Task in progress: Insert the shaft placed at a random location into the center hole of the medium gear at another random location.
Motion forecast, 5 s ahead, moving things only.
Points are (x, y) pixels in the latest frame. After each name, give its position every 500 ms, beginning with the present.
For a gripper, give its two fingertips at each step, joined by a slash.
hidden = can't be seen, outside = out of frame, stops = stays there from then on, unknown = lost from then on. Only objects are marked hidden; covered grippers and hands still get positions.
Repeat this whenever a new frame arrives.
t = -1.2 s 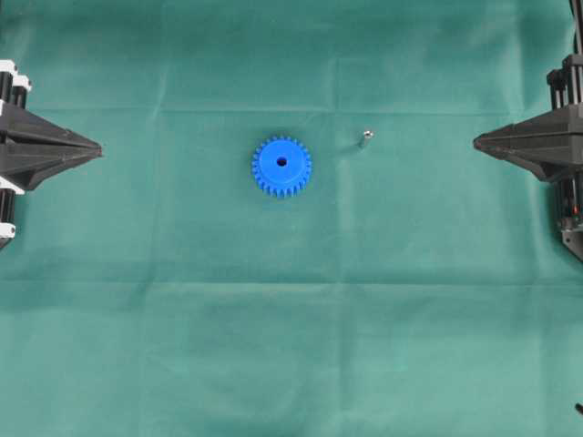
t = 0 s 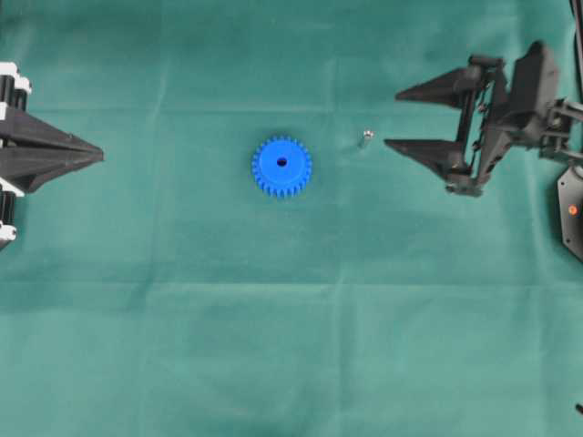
small metal shaft: (366, 139) (366, 139) (366, 139) (365, 136) (365, 127) (364, 121) (337, 129) (300, 142) (280, 150) stops
robot's right gripper: (381, 143)/(391, 92) (365, 149)/(378, 104) (352, 147)/(364, 109) (357, 133)/(359, 126) (355, 124)/(358, 117) (357, 119)/(359, 111) (333, 124)/(335, 116) (276, 142)/(278, 134) (266, 147)/(268, 139) (268, 151)/(269, 143) (263, 152)/(265, 144)

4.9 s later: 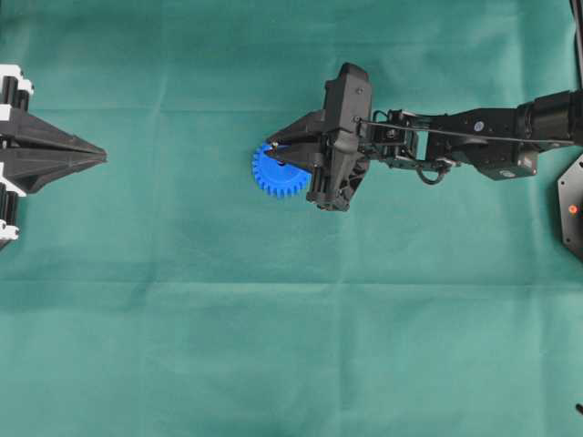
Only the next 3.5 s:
robot's right gripper: (264, 152)/(265, 144) (266, 150)/(268, 141) (266, 149)/(267, 140) (265, 156)/(266, 148) (268, 160)/(269, 152) (269, 163)/(270, 155) (269, 163)/(270, 155) (266, 179)/(273, 131)

